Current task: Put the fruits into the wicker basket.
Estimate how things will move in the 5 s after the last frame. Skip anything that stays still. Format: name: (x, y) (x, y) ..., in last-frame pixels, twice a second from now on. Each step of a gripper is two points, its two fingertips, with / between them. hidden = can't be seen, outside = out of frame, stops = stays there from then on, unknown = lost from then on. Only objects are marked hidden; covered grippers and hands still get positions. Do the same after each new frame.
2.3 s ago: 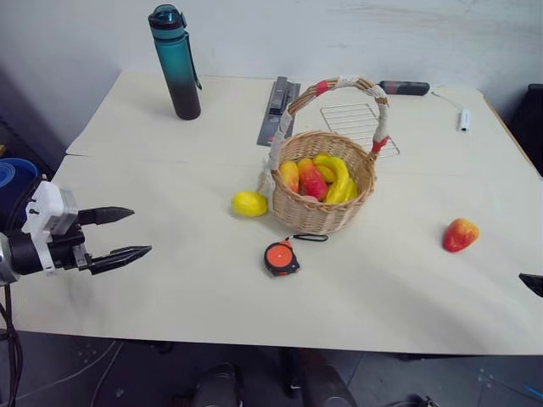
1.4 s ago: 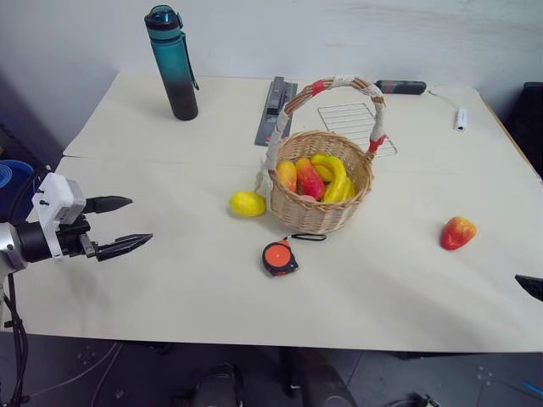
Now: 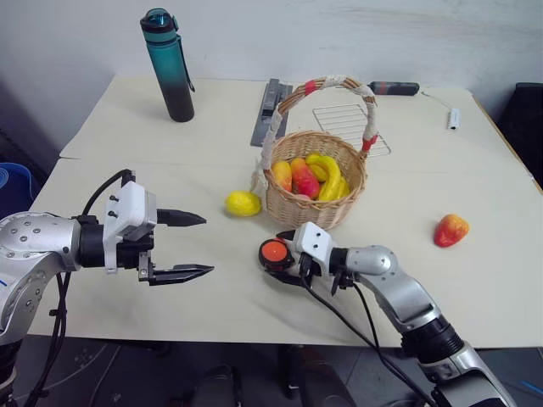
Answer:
orange and black tape measure: (276, 254) (278, 254) (277, 254) (271, 252) (350, 237) (429, 222) (498, 218) (510, 241) (507, 242) (521, 252) hidden
yellow lemon: (243, 203) (243, 203) (241, 203) (241, 203) (243, 203) (245, 203) (246, 203) (242, 204) (239, 204) (251, 203) (257, 202)
red and yellow mango: (451, 231) (451, 231) (449, 230) (449, 230) (451, 231) (454, 232) (463, 233) (473, 235) (459, 238) (476, 248) (481, 254)
wicker basket: (316, 173) (316, 173) (313, 173) (313, 173) (316, 173) (318, 174) (319, 173) (314, 172) (311, 171) (327, 173) (334, 173)
left gripper: (206, 221)/(215, 268) (207, 215)/(216, 260) (208, 213)/(216, 258) (209, 211)/(216, 257) (231, 208)/(235, 259) (254, 206)/(255, 261) (273, 202)/(271, 261) (269, 196)/(268, 253) (224, 192)/(229, 241) (207, 185)/(215, 226) (240, 184)/(245, 218)
right gripper: (264, 270)/(276, 235) (270, 276)/(280, 242) (278, 276)/(290, 242) (268, 268)/(278, 243) (347, 253)/(360, 234) (425, 239)/(441, 225) (490, 233)/(508, 224) (499, 256)/(523, 242) (475, 239)/(500, 212) (401, 232)/(415, 190) (372, 244)/(386, 198)

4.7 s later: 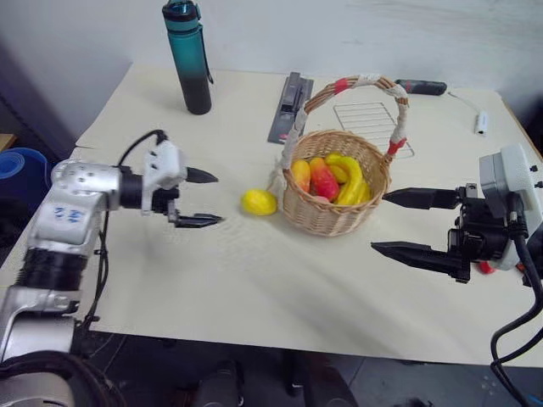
yellow lemon: (259, 202) (256, 202) (253, 211) (306, 164) (320, 171) (311, 172) (312, 172) (313, 171) (309, 171) stops
red and yellow mango: (484, 255) (479, 253) (478, 251) (477, 250) (479, 251) (478, 249) (478, 249) (480, 250) (473, 244) (422, 220) (332, 190)
wicker basket: (337, 174) (333, 173) (331, 173) (329, 173) (330, 173) (328, 174) (329, 174) (330, 174) (326, 173) stops
left gripper: (218, 180)/(225, 219) (255, 187)/(259, 218) (250, 198)/(251, 223) (300, 154)/(310, 177) (307, 149)/(328, 181) (243, 183)/(248, 226) (242, 178)/(242, 228) (253, 172)/(259, 222) (254, 165)/(260, 217) (249, 159)/(256, 209) (249, 149)/(257, 201)
right gripper: (371, 244)/(382, 197) (372, 243)/(389, 198) (375, 237)/(395, 193) (377, 218)/(406, 182) (389, 226)/(423, 197) (457, 260)/(490, 237) (502, 267)/(535, 248) (466, 247)/(497, 243) (451, 240)/(475, 233) (400, 217)/(425, 206) (313, 188)/(340, 168)

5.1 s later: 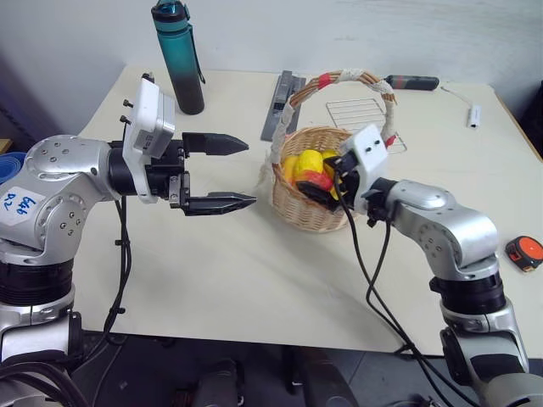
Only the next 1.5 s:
orange and black tape measure: (525, 254) hidden (516, 246) (523, 248)
right gripper: (295, 182)/(322, 160) (360, 173)/(394, 159) (350, 144)/(375, 138) (368, 146)/(378, 141)

